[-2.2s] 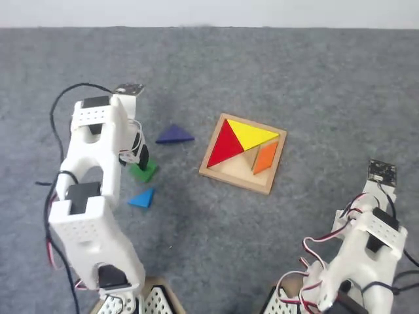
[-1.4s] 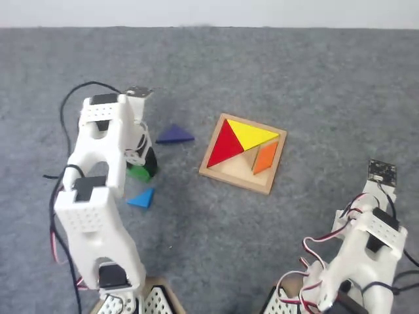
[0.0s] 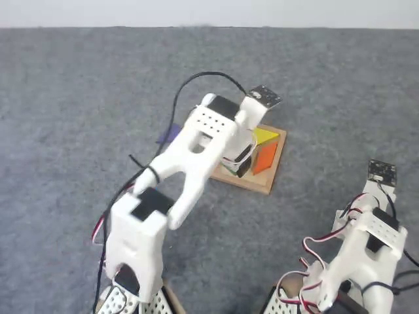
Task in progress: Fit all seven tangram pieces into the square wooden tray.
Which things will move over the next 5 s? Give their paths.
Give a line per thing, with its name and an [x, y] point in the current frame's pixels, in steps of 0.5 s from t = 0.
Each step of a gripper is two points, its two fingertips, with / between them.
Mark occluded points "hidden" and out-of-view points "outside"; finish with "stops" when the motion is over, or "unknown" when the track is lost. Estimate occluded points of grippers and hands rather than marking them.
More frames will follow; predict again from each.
left gripper: [240, 176]/[225, 158] [244, 175]/[230, 155] [244, 177]/[228, 157] [243, 179]/[226, 160] [240, 180]/[223, 161] [226, 175]/[214, 160] [218, 171]/[210, 159] [232, 170]/[225, 159] [235, 155]/[227, 145] [226, 161]/[218, 152] [233, 170]/[225, 161]

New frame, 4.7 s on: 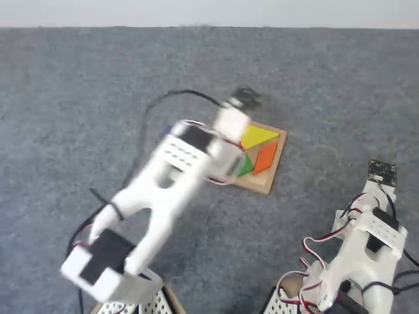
small blue triangle piece: hidden hidden [143, 199] [142, 200] [139, 202] [136, 203] hidden hidden [139, 205] [140, 199] [140, 192]
left gripper: [221, 171]/[213, 162] [241, 169]/[233, 160] [260, 167]/[253, 159] [239, 171]/[230, 162] [192, 191]/[180, 179] [146, 211]/[129, 196] [149, 212]/[130, 197] [151, 214]/[132, 198] [152, 214]/[132, 199] [154, 205]/[134, 191] [155, 198]/[135, 184]

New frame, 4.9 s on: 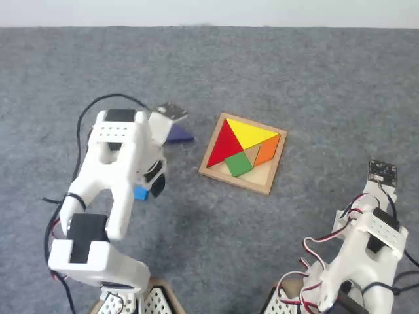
small blue triangle piece: [140, 192] [139, 193] [136, 203] [135, 203] hidden hidden [118, 168] [118, 169] [118, 170] hidden [149, 172]
left gripper: [156, 197]/[136, 183] [151, 203]/[132, 188] [151, 201]/[133, 188] [147, 212]/[128, 196] [141, 211]/[122, 194] [135, 193]/[117, 178] [121, 173]/[103, 159] [119, 172]/[101, 157] [126, 182]/[110, 167] [137, 178]/[129, 167] [154, 176]/[140, 164]

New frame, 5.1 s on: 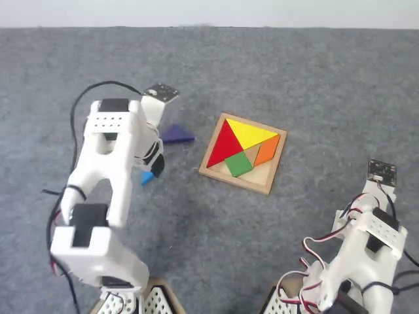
small blue triangle piece: [148, 173] [147, 176] [146, 178] [145, 183] [144, 186] hidden hidden [223, 174] [223, 171] stops
left gripper: [156, 177]/[140, 164] [156, 178]/[140, 167] [155, 180]/[139, 170] [155, 186]/[139, 176] [153, 191]/[138, 181] [188, 182]/[181, 170] [217, 177]/[216, 162] [220, 178]/[220, 164] [219, 173]/[219, 160] [214, 161]/[213, 148] [217, 166]/[217, 153]

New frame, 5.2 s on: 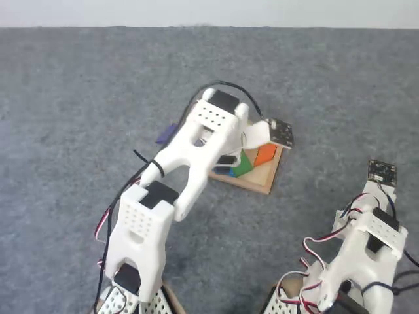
purple triangle piece: [175, 135] [175, 135] [175, 135] [173, 137] [170, 141] [167, 158] [166, 165] [165, 166] [166, 161] [171, 148] [170, 147]
left gripper: [222, 173]/[222, 160] [220, 172]/[219, 159] [199, 141]/[194, 131] [175, 119]/[162, 109] [182, 138]/[164, 125] [173, 164]/[156, 148] [168, 170]/[153, 151] [173, 178]/[161, 158] [163, 168]/[155, 151] [155, 145]/[148, 133] [174, 154]/[161, 138]

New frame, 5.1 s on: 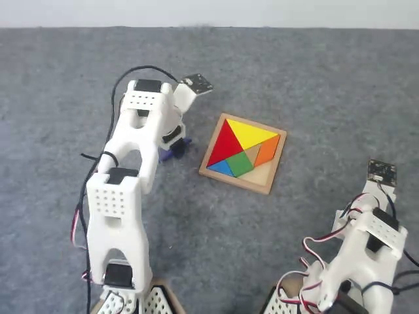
purple triangle piece: [170, 147] [170, 152] hidden hidden hidden hidden [249, 152] [249, 151] [252, 155] [256, 160] [258, 164]
left gripper: [179, 157]/[165, 140] [174, 152]/[163, 136] [199, 144]/[191, 131] [248, 161]/[240, 149] [259, 174]/[250, 161] [265, 180]/[256, 167] [254, 161]/[245, 149] [244, 145]/[237, 136] [246, 146]/[239, 137] [250, 151]/[243, 142] [254, 154]/[247, 145]

